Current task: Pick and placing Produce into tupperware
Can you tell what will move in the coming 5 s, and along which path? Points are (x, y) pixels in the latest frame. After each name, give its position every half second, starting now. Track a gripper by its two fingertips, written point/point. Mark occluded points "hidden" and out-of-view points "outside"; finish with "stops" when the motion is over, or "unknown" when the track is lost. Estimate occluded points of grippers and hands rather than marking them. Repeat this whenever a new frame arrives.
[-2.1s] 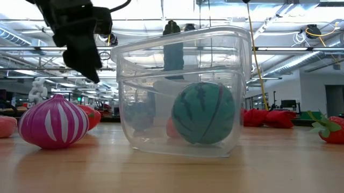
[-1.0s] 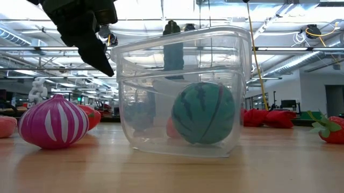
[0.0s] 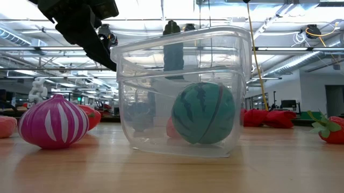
robot's left gripper: (119, 70)/(108, 58) (116, 71)/(112, 55) (98, 84)/(112, 67) (72, 93)/(88, 78) (78, 80)/(89, 81) (77, 94)/(88, 96) (75, 108)/(87, 112) (76, 120)/(88, 126) (76, 127)/(87, 132) stops

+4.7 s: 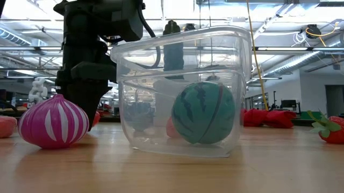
red plastic toy fruit: (85, 117) (85, 117) (85, 117) (82, 117) (77, 117) hidden hidden hidden hidden hidden hidden
robot's left gripper: (77, 127)/(87, 132) (77, 127)/(87, 132) (78, 128)/(85, 131) (72, 129)/(79, 131) (69, 124)/(76, 125) (71, 108)/(79, 109) (74, 107)/(81, 108) (81, 97)/(79, 99) (69, 96)/(77, 99) (60, 97)/(81, 98) (68, 98)/(95, 96)

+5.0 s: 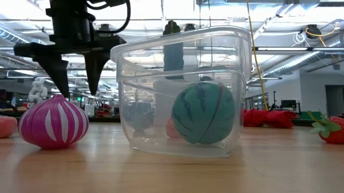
robot's left gripper: (68, 98)/(95, 96) (75, 95)/(104, 90) (63, 97)/(106, 90) (52, 98)/(101, 92) (45, 106)/(95, 104) (41, 117)/(93, 117) (38, 122)/(91, 123) (35, 120)/(87, 123) (31, 119)/(84, 122) (31, 131)/(84, 131) (33, 135)/(86, 134)
robot's right gripper: outside outside outside outside outside outside/(299, 3) outside stops

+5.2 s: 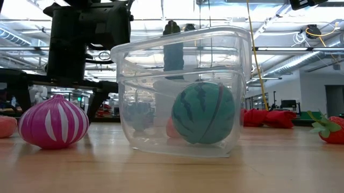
red plastic toy fruit: hidden hidden hidden (73, 107) (91, 77) (97, 65) (102, 62) (121, 54) (138, 34) (163, 17) (180, 19)
robot's left gripper: (35, 135)/(86, 134) (49, 135)/(78, 134) (53, 132)/(82, 132) (58, 124)/(86, 125) (80, 92)/(106, 89) (92, 81)/(118, 76) (92, 81)/(117, 77) (123, 75)/(145, 65) (137, 52)/(158, 42) (155, 39)/(182, 31) (169, 48)/(202, 38)

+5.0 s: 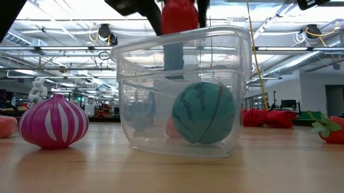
red plastic toy fruit: (180, 19) (184, 47) (188, 74) (190, 86) (197, 84) (197, 84) (200, 117) (204, 123) (206, 124) stops
robot's left gripper: (169, 48)/(202, 38) (175, 77)/(207, 71) (181, 95)/(214, 90) (179, 108)/(212, 103) (187, 107)/(221, 100) (186, 107)/(221, 100) (180, 107)/(222, 100) (177, 88)/(234, 74) (141, 8)/outside (103, 42)/(149, 38) (100, 58)/(123, 59)

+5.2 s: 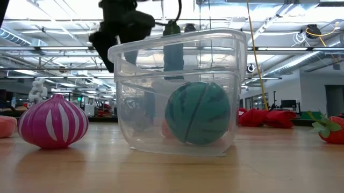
strawberry with green leaves: hidden hidden hidden hidden hidden (113, 122) (113, 122) (113, 122) (113, 122) (107, 117) (99, 110)
robot's left gripper: (113, 73)/(132, 69) (122, 96)/(148, 88) (127, 101)/(156, 93) (122, 120)/(152, 117) (121, 126)/(150, 125) (119, 125)/(146, 125) (106, 124)/(133, 127) (105, 122)/(125, 127) (106, 130)/(119, 133) (107, 128)/(115, 130) (101, 104)/(111, 104)

